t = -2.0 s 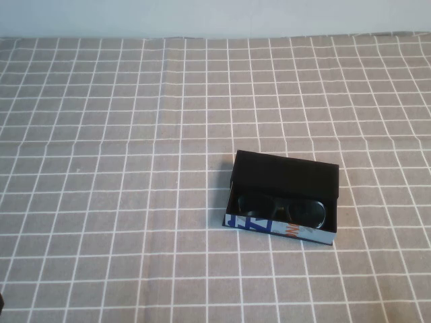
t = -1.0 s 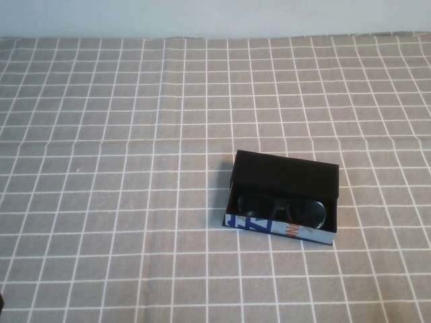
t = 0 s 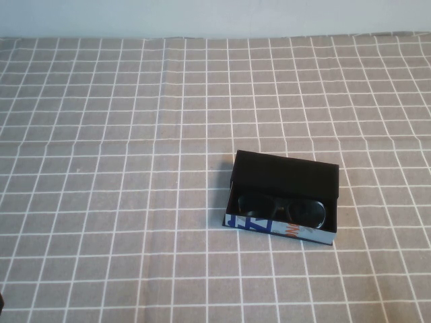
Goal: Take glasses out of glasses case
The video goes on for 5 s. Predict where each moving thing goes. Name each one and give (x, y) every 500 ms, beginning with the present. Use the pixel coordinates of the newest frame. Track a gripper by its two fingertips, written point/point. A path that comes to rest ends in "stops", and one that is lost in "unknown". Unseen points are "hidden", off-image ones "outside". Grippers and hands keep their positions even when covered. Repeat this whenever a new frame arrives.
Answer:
black-framed sunglasses: (281, 209) (281, 209) (281, 209) (281, 209) (281, 209) (282, 210) (283, 212) (284, 213) (285, 214) (311, 176) (370, 98)
black robot gripper: outside outside outside outside (396, 175)/(412, 196) (335, 175)/(364, 195) (295, 198)/(308, 205) (292, 204)/(300, 212) (289, 210)/(293, 219) (313, 175)/(315, 185) (371, 96)/(374, 109)

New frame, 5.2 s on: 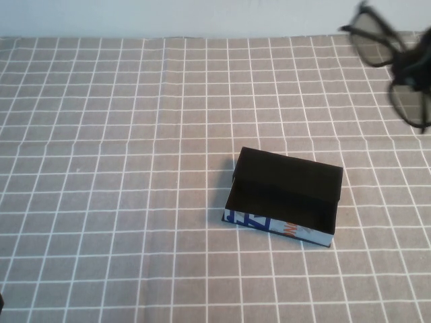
black-framed sunglasses: (394, 66) (401, 130) (404, 179) (398, 175) (397, 211) (392, 222) (388, 233) (385, 242) stops
black robot gripper: (394, 65)/(397, 78) (398, 130)/(402, 142) (400, 179)/(404, 191) (394, 174)/(395, 185) (391, 203)/(391, 215) outside outside outside outside outside outside

